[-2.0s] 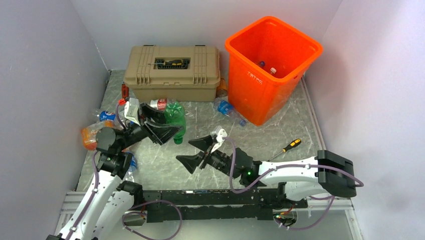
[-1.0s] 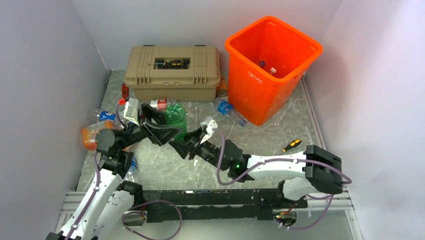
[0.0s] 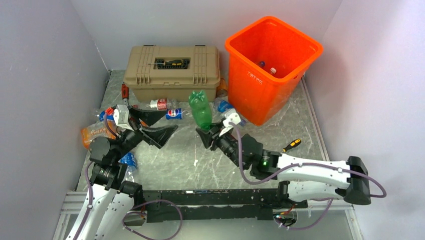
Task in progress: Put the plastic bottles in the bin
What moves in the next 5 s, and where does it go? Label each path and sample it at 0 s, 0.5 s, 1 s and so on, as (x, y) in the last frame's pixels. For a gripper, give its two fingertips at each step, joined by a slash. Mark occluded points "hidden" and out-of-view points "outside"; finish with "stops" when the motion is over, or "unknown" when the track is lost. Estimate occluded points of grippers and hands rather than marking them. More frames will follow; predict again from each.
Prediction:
green plastic bottle: (201, 111) (278, 37) (295, 11) (293, 20) (265, 62) (266, 66) stops
slim orange-label bottle: (131, 137) hidden hidden hidden (131, 137) (131, 137) (131, 137) (131, 137) (133, 137) (138, 139) (141, 141)
robot's left gripper: (166, 111)/(177, 124) (165, 109)/(177, 117) (165, 109)/(178, 117) (165, 109)/(178, 117) (166, 110)/(178, 117) (157, 110)/(173, 111) (135, 126)/(154, 119) (128, 127)/(148, 121) (127, 125)/(145, 119) (144, 129)/(162, 127) (142, 127)/(162, 123)
robot's right gripper: (197, 128)/(203, 124) (260, 58)/(270, 58) (282, 27)/(290, 30) (281, 39)/(288, 42) (271, 37)/(289, 46) (243, 64)/(264, 62) (210, 150)/(225, 143) (203, 159)/(217, 152) stops

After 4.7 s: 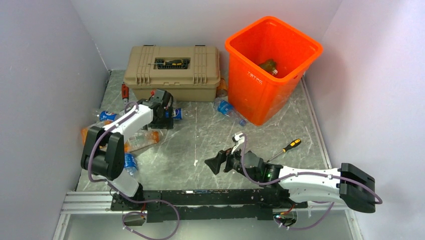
slim orange-label bottle: (141, 141) (142, 141) (142, 141) (142, 140) (144, 126) (149, 102) (180, 111) (181, 113) (182, 113) (181, 115) (240, 58)
robot's left gripper: (148, 129)/(166, 129) (141, 137)/(157, 124) (145, 151)/(150, 132) (144, 148)/(145, 130) (144, 145)/(146, 134) (150, 115)/(159, 107) (184, 114)/(189, 122) (185, 116)/(189, 126) (186, 117)/(189, 128) (181, 113)/(189, 127) (168, 107)/(181, 119)
robot's right gripper: (205, 160)/(219, 153) (202, 161)/(216, 154) (201, 163)/(215, 155) (204, 164)/(219, 156) (208, 160)/(223, 152) (211, 157)/(226, 149) (203, 159)/(214, 146) (184, 150)/(195, 138) (178, 141)/(183, 137) (179, 140)/(184, 136) (226, 91)/(234, 89)

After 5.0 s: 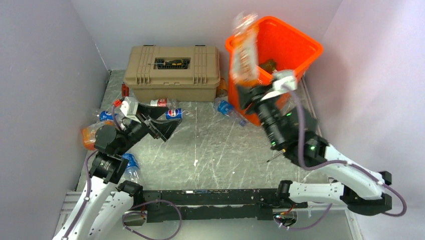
slim orange-label bottle: (245, 53) (302, 15) (294, 21) hidden hidden hidden hidden hidden hidden hidden hidden
Pepsi bottle with blue cap: (173, 114) (173, 114) (173, 114) (173, 114) (173, 114) (173, 114) (173, 115) (176, 116) (177, 115) (173, 115) (166, 100)
robot's left gripper: (168, 107)/(181, 118) (159, 108)/(175, 112) (155, 107)/(173, 110) (156, 109)/(173, 111) (150, 112)/(169, 111) (161, 124)/(179, 120) (173, 125)/(182, 110) (175, 124)/(180, 108) (177, 120)/(181, 109) (170, 116)/(174, 108) (162, 102)/(173, 104)
robot's right gripper: (237, 83)/(245, 81) (288, 44)/(296, 47) (276, 45)/(292, 52) (275, 39)/(295, 48) (245, 103)/(260, 95) (230, 144)/(241, 140) (231, 143)/(241, 138) (233, 145)/(243, 140) (233, 145)/(244, 140) (233, 145)/(244, 140) (233, 139)/(243, 134)

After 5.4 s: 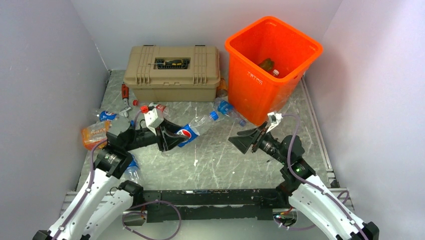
Pepsi bottle with blue cap: (195, 129) (195, 129) (194, 130) (194, 131) (195, 131) (214, 126) (253, 94) (274, 48) (275, 44) (268, 68) (270, 70)
robot's left gripper: (185, 129)/(188, 136) (185, 128)/(187, 136) (185, 129)/(188, 138) (185, 130)/(188, 138) (183, 126)/(189, 142) (171, 119)/(183, 138) (168, 116)/(182, 132) (156, 112)/(173, 124) (155, 113)/(173, 123) (154, 113)/(173, 123) (148, 113)/(168, 117)
robot's right gripper: (229, 137)/(237, 132) (224, 128)/(229, 121) (211, 116)/(217, 109) (205, 115)/(210, 111) (204, 115)/(207, 112) (225, 117)/(228, 114) (282, 79)/(289, 75) (272, 35)/(283, 35) (290, 19)/(299, 22) (265, 34)/(288, 40) (240, 65)/(261, 56)

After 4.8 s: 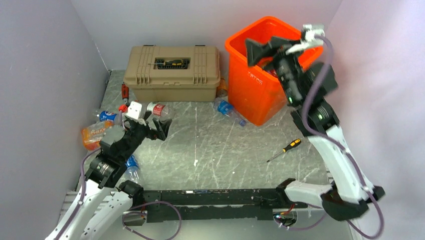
red-label water bottle with red cap: (152, 108) (152, 108) (152, 108) (152, 108) (152, 109) (151, 112) (147, 102) (168, 108) (183, 115) stops
robot's left gripper: (151, 112)/(171, 119) (146, 117)/(167, 118) (145, 124)/(160, 113) (156, 120)/(164, 105) (157, 120)/(164, 105) (159, 116)/(163, 107) (151, 110)/(157, 104) (178, 112)/(184, 119) (184, 124)/(187, 133) stops
robot's right gripper: (247, 38)/(272, 36) (216, 122)/(231, 115) (221, 146)/(233, 142) (223, 145)/(234, 140) (226, 144)/(237, 139) (227, 144)/(239, 140) (228, 143)/(240, 139) (221, 143)/(232, 138) (224, 122)/(234, 112) (206, 78)/(218, 68) (186, 94)/(195, 84)

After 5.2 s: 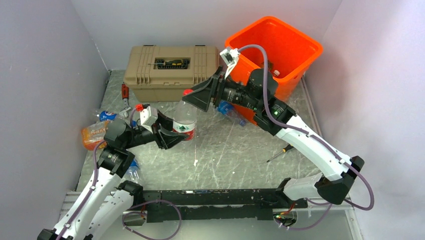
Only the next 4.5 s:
red-label water bottle with red cap: (185, 118) (185, 119) (187, 120) (197, 119) (237, 95) (289, 49) (285, 42) (276, 52) (270, 54) (269, 59)
robot's left gripper: (186, 125)/(189, 135) (186, 126)/(189, 135) (184, 121)/(190, 140) (180, 118)/(188, 136) (157, 109)/(174, 118) (150, 109)/(169, 114) (151, 110)/(170, 115) (153, 110)/(172, 115) stops
robot's right gripper: (183, 97)/(190, 89) (180, 98)/(184, 94) (179, 101)/(183, 97) (191, 102)/(196, 98) (241, 78)/(248, 73) (303, 21)/(315, 23) (295, 9)/(305, 12) (285, 30)/(293, 33) (279, 31)/(287, 34) (273, 43)/(280, 45)

